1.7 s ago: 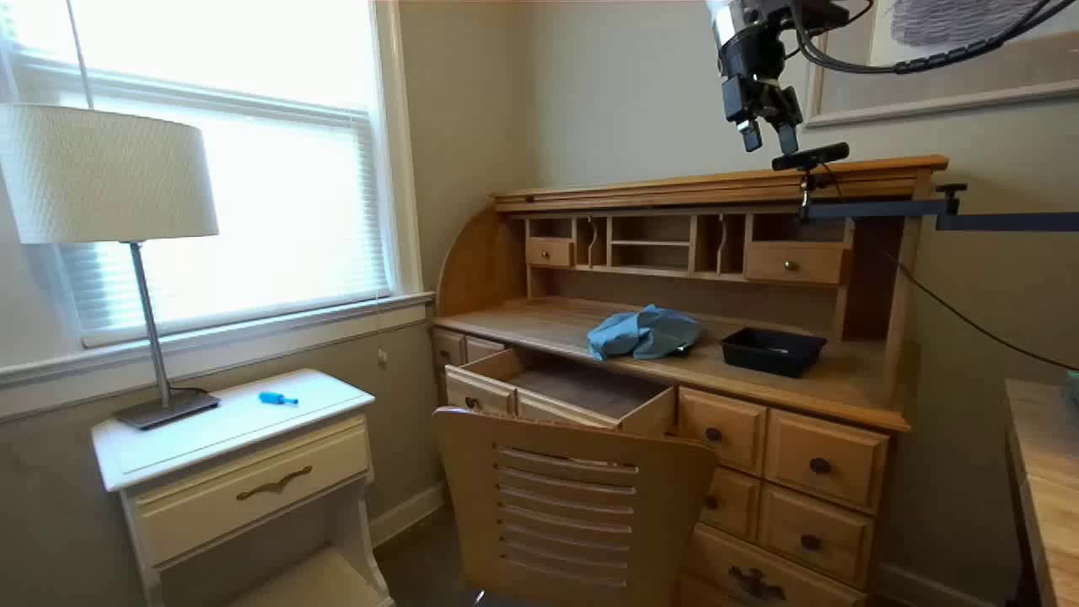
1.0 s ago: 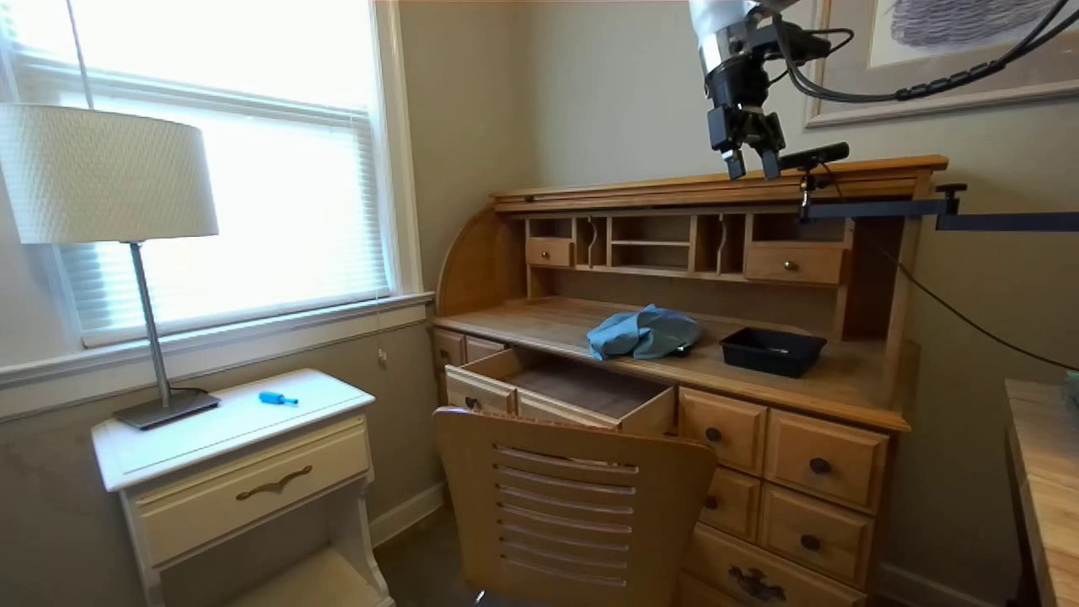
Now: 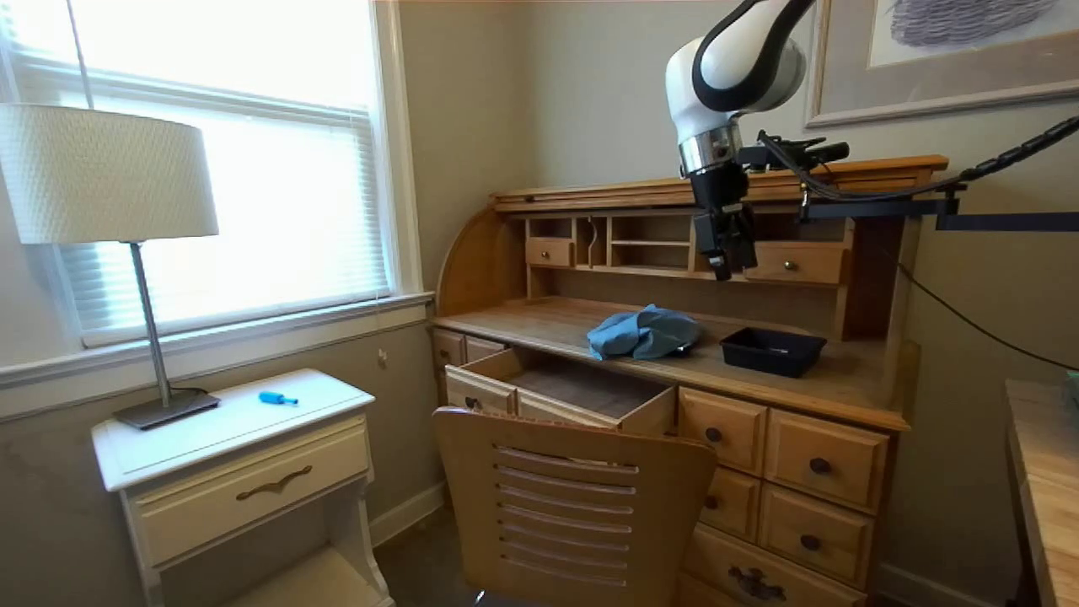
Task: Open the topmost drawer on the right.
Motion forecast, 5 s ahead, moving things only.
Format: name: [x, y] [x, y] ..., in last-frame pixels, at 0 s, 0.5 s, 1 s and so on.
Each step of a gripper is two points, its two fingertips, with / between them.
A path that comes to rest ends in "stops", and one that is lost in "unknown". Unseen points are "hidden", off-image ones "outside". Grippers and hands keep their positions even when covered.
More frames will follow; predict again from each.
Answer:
gripper: [749, 267]/[725, 279] [749, 269]/[725, 281] [730, 292]/[713, 313] [720, 336]/[710, 366] [720, 346]/[699, 377] [714, 355]/[694, 388] [706, 394]/[692, 434] [707, 416]/[698, 458] [711, 415]/[703, 458] [716, 414]/[709, 458] [709, 423]/[699, 466]

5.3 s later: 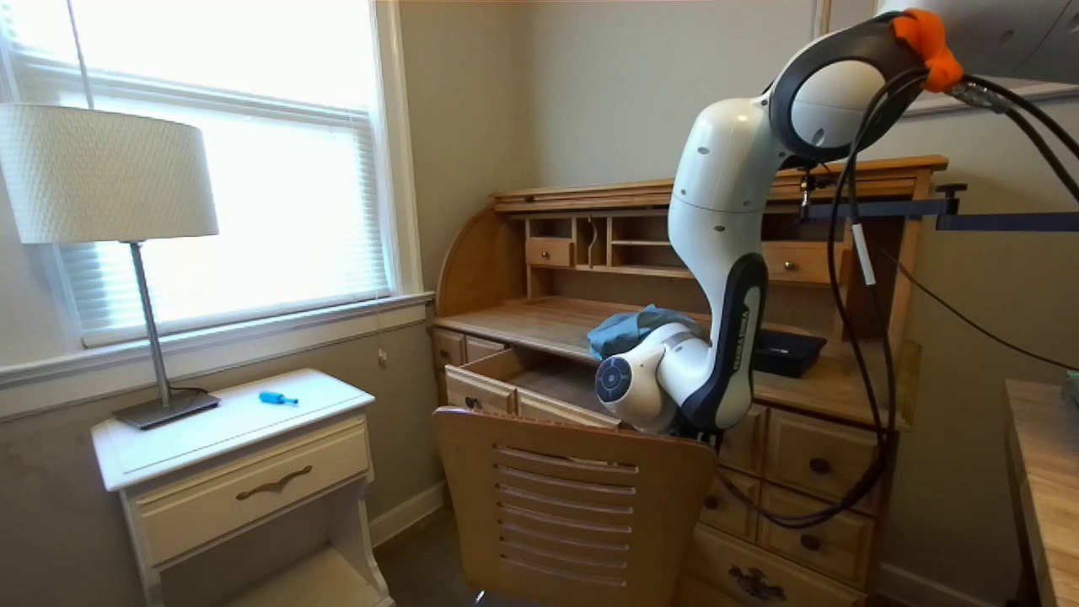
gripper: [705, 423]/[695, 465] [708, 422]/[698, 463] [710, 426]/[701, 467] [713, 425]/[704, 466] [718, 418]/[711, 458] [716, 419]/[713, 455] [714, 413]/[714, 455] [715, 417]/[716, 439] [715, 424]/[716, 439] [713, 426]/[714, 441] [709, 430]/[709, 446]

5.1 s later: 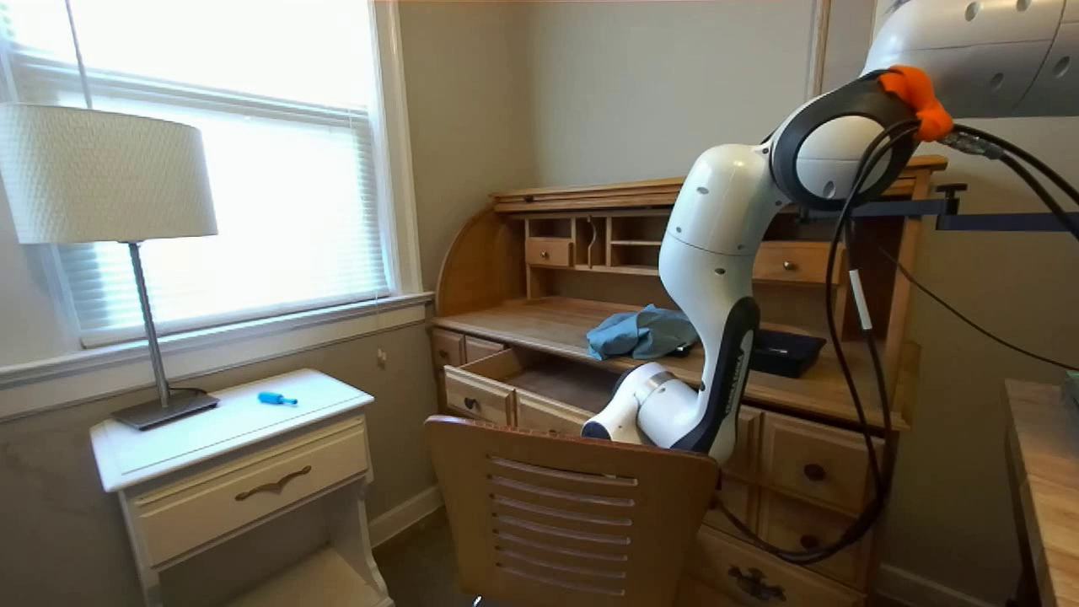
gripper: [709, 431]/[709, 446] [695, 432]/[692, 447] [664, 435]/[657, 449] [678, 446]/[661, 476] [721, 409]/[703, 441] [730, 394]/[712, 424] [745, 402]/[730, 435] [757, 419]/[746, 451] [747, 421]/[740, 437] [743, 423]/[738, 436] [738, 430]/[733, 443]

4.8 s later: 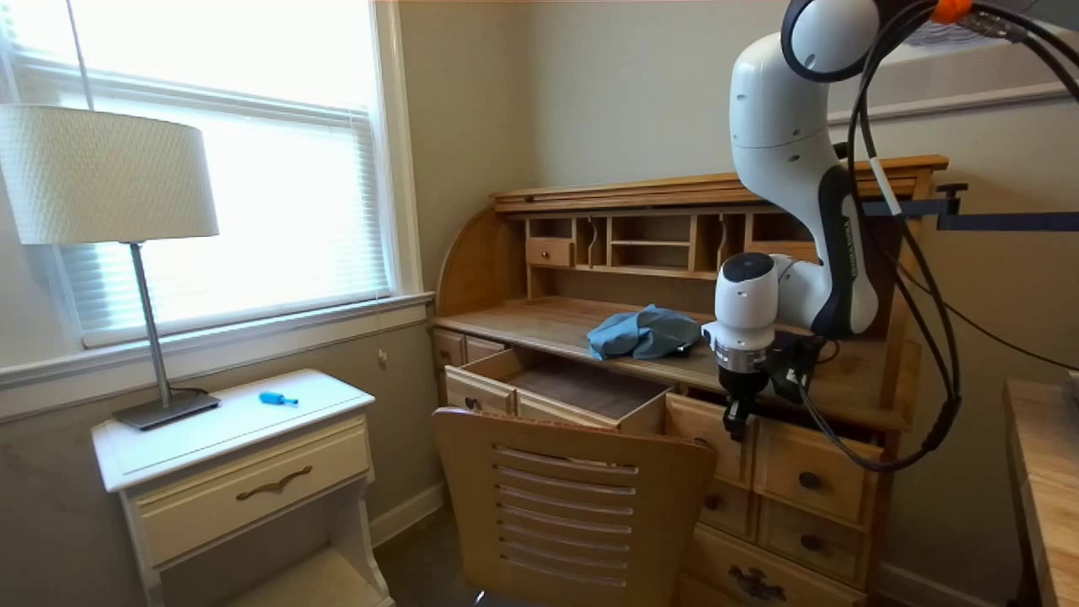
wooden drawer with two knobs: [774, 454] [770, 460] [765, 467] [764, 469] [767, 466] [770, 463] [771, 462] [767, 465] [762, 471] stops
gripper: [740, 427]/[735, 439] [730, 437]/[725, 451] [718, 448]/[713, 462] [718, 449]/[712, 463] [705, 437]/[697, 456] [758, 444]/[738, 471] [759, 463]/[749, 474] [750, 467]/[746, 476] [736, 484]/[733, 493] [729, 444]/[722, 469] [726, 334]/[715, 366]

